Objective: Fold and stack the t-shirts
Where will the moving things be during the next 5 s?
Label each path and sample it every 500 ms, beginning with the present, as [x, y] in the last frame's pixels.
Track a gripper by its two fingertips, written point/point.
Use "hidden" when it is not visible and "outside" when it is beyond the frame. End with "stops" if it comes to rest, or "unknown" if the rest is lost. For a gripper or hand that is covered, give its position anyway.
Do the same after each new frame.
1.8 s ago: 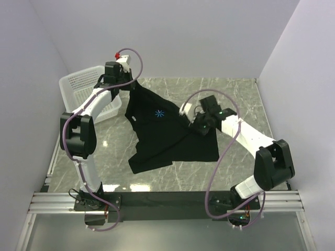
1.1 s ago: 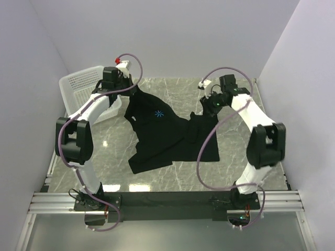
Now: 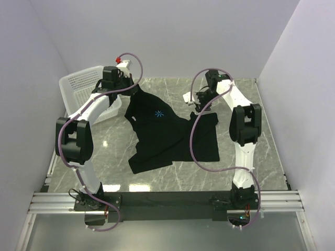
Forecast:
black t-shirt with blue star: [167, 133] [167, 133] [167, 133] [167, 133] [168, 131] [171, 129] [177, 123] [179, 121] [180, 121] stops
robot's left gripper: [138, 89]/[138, 89] [139, 91]/[139, 91] [140, 89]/[140, 89] [140, 89]/[140, 89] [140, 87]/[140, 87] [140, 85]/[140, 85] [138, 83]/[138, 83] [141, 80]/[141, 80] [143, 86]/[143, 86] [142, 83]/[142, 83] [139, 78]/[139, 78]
robot's right gripper: [198, 113]/[194, 105] [195, 118]/[191, 111] [195, 118]/[191, 114] [191, 115]/[191, 115] [211, 103]/[211, 103] [237, 95]/[237, 95] [248, 92]/[248, 92] [249, 87]/[249, 87] stops

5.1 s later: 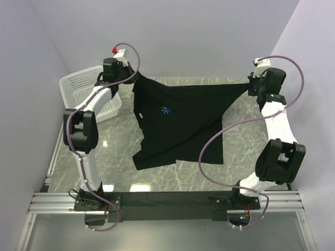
black t-shirt with blue star: [181, 118] [198, 102] [193, 97] [191, 111] [189, 123] stops
robot's left gripper: [138, 76]/[138, 76] [125, 62]/[125, 62] [80, 25]/[80, 25] [112, 31]/[112, 31] [140, 70]/[140, 70] [144, 73]/[144, 73] [142, 74]/[150, 71] [136, 78]/[148, 77] [126, 140]/[137, 136] [126, 142]/[136, 138] [132, 140]/[132, 140]
robot's right gripper: [250, 85]/[250, 85] [278, 67]/[278, 67] [315, 37]/[315, 37] [291, 50]/[291, 50] [255, 85]/[255, 85] [257, 84]/[257, 84] [247, 80]/[257, 80] [240, 111]/[250, 104] [240, 164]/[244, 154] [244, 171]/[248, 161] [246, 170]/[249, 162]

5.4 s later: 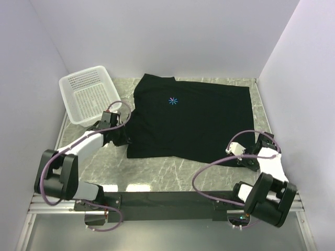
black t-shirt with blue star: [191, 121] [189, 129] [188, 136] stops
robot's left gripper: [131, 142]/[131, 142] [127, 153]/[127, 153] [119, 163]/[128, 158] [127, 110]/[139, 107] [134, 86]/[144, 84] [136, 82]/[144, 78] [138, 89]/[144, 85] [141, 89]/[143, 88] [143, 88]/[143, 88] stops
robot's right gripper: [249, 167]/[249, 167] [250, 180]/[250, 180] [251, 180]/[253, 170] [247, 137]/[255, 131] [253, 103]/[262, 103] [244, 97]/[255, 97] [244, 96]/[255, 98] [244, 97]/[255, 99] [243, 99]/[254, 101] [243, 99]/[253, 100] [243, 99]/[248, 100]

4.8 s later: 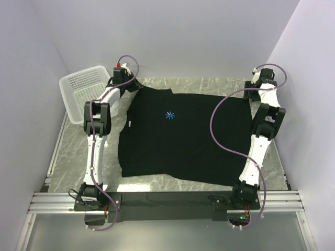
black t-shirt with blue star: [187, 136] [187, 136] [187, 135] [188, 130] [187, 129] [187, 130] stops
robot's left gripper: [143, 87]/[143, 87] [143, 87]/[143, 87] [142, 85]/[142, 85] [140, 80]/[140, 80] [140, 77]/[140, 77] [139, 80]/[139, 80] [139, 78]/[139, 78] [141, 80]/[141, 80] [141, 77]/[141, 77] [140, 85]/[140, 85] [140, 79]/[140, 79]
robot's right gripper: [243, 100]/[251, 100] [243, 99]/[244, 100] [244, 100]/[244, 100] [253, 87]/[253, 87] [251, 91]/[251, 91] [248, 98]/[248, 98] stops

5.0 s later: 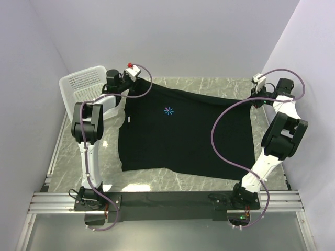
robot's left gripper: [140, 79]/[140, 79] [140, 84]/[140, 84] [139, 81]/[139, 81] [141, 79]/[141, 79] [142, 90]/[142, 90] [141, 100]/[142, 100] [136, 97]/[142, 93] [141, 103]/[147, 92] [143, 110]/[145, 98] [141, 101]/[140, 90] [138, 105]/[138, 94]
robot's right gripper: [246, 100]/[246, 100] [248, 100]/[248, 100] [250, 97]/[250, 97] [248, 102]/[248, 102] [247, 106]/[247, 106] [246, 108]/[246, 108] [245, 111]/[245, 111] stops

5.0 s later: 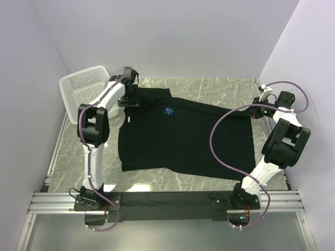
black t-shirt with blue star: [185, 134] [185, 134] [185, 134] [185, 134] [184, 132] [185, 128] [185, 124] [185, 121] [185, 122] [184, 124] [184, 125]
robot's left gripper: [138, 105]/[138, 95] [139, 108]/[139, 99] [140, 104]/[140, 102] [139, 95]/[139, 95] [132, 81]/[132, 81] [132, 79]/[132, 79] [132, 74]/[132, 74] [131, 71]/[132, 71] [134, 74]/[134, 74] [136, 75]/[136, 75] [136, 83]/[136, 83]
robot's right gripper: [244, 111]/[244, 111] [244, 111]/[244, 111] [244, 112]/[244, 112] [245, 112]/[245, 112] [250, 109]/[250, 109] [257, 101]/[257, 101] [254, 88]/[254, 88] [256, 83]/[256, 83] [251, 88]/[251, 88] [249, 88]/[249, 88] [248, 93]/[248, 93]

